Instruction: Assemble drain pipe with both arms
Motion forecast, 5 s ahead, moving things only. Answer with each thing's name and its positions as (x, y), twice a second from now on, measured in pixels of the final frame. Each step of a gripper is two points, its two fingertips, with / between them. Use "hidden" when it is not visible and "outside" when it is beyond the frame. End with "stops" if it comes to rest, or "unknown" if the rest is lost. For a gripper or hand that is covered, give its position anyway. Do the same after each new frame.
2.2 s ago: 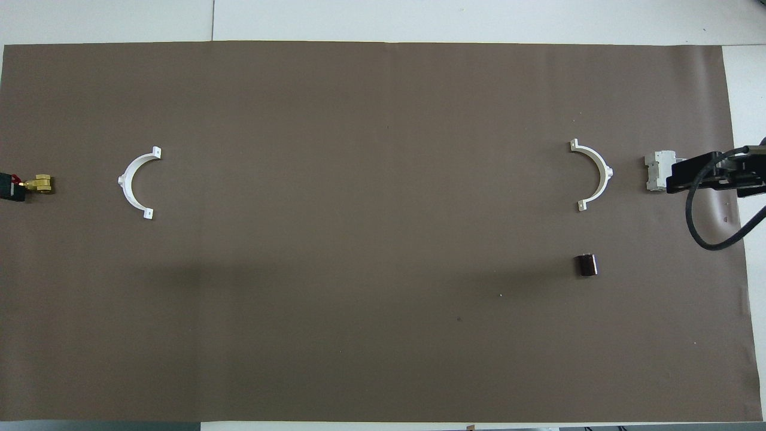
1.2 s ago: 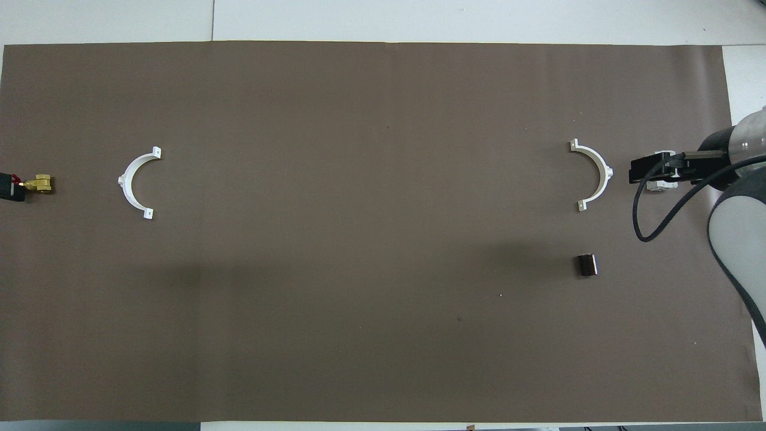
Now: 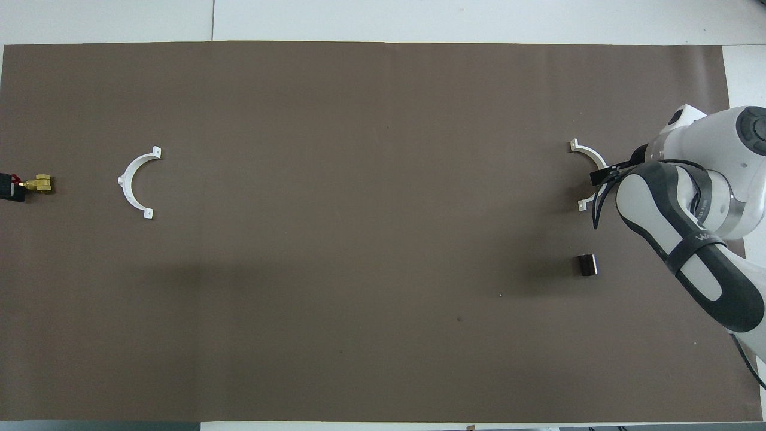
white half-ring pipe clamp: (592, 175) (592, 175) (592, 176) (591, 176) (549, 164) (445, 157) (390, 166) (381, 182) (381, 190) stops
robot's left gripper: (15, 193)/outside (15, 193)/outside (15, 193)/outside (15, 193)/outside (15, 193)/outside (15, 193)/outside (19, 193)/outside (37, 190)/outside (47, 184)/outside (61, 182)/(1, 184) (96, 175)/(40, 176)
robot's right gripper: (633, 170)/(595, 180) (623, 171)/(594, 178) (617, 174)/(596, 179) (610, 174)/(601, 176) (584, 153)/(575, 155) (443, 165)/(432, 164) (408, 170)/(398, 169) (397, 187)/(387, 186) (401, 193)/(392, 193) (415, 175)/(385, 173) (554, 144)/(500, 135)

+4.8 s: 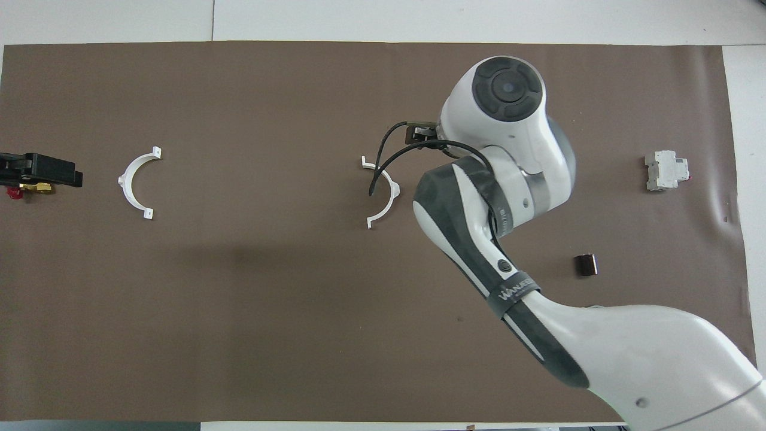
white half-ring pipe clamp: (140, 183) (140, 183) (140, 183) (140, 183) (139, 182) (172, 173) (251, 172) (322, 193) (335, 190) stops
robot's left gripper: (76, 178)/(17, 179) (120, 169)/(70, 171) (133, 170)/(88, 170) (132, 176)/(91, 177) (126, 179)/(115, 179) (141, 164)/(131, 162) (251, 167)/(242, 167) (315, 194)/(306, 195) (326, 187)/(317, 187) stops
robot's right gripper: (477, 149)/(430, 142) (658, 162)/(594, 158) (745, 193)/(675, 191) (761, 196)/(691, 192) (764, 195)/(694, 192) (755, 197)/(685, 197) stops

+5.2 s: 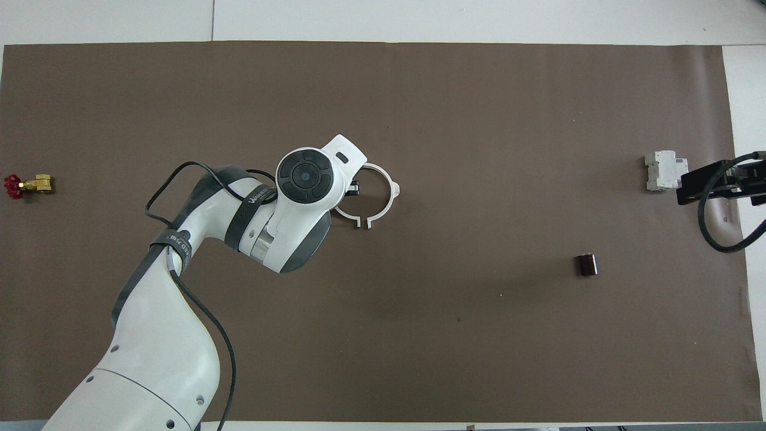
robot's left gripper: (331, 190)/(322, 191) (338, 194)/(329, 195) (338, 194)/(329, 195) (338, 194)/(329, 195) (338, 194)/(329, 195) (338, 194)/(329, 195) (339, 195)/(330, 196) (340, 194)/(330, 195) (350, 188)/(314, 192) (282, 166)/(238, 171) (216, 171)/(170, 174)

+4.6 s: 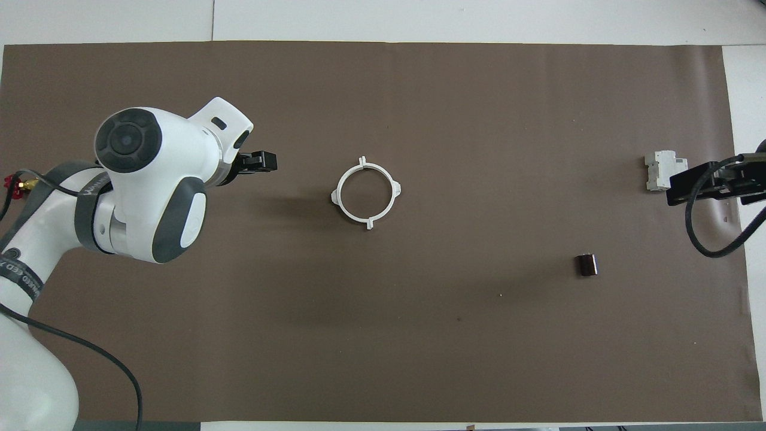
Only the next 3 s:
robot's left gripper: (264, 165)/(219, 170) (198, 171)/(150, 174) (111, 154)/(56, 157) (67, 180)/(10, 179) (62, 189)/(3, 187) (75, 185)/(14, 183) (75, 187)/(14, 185)

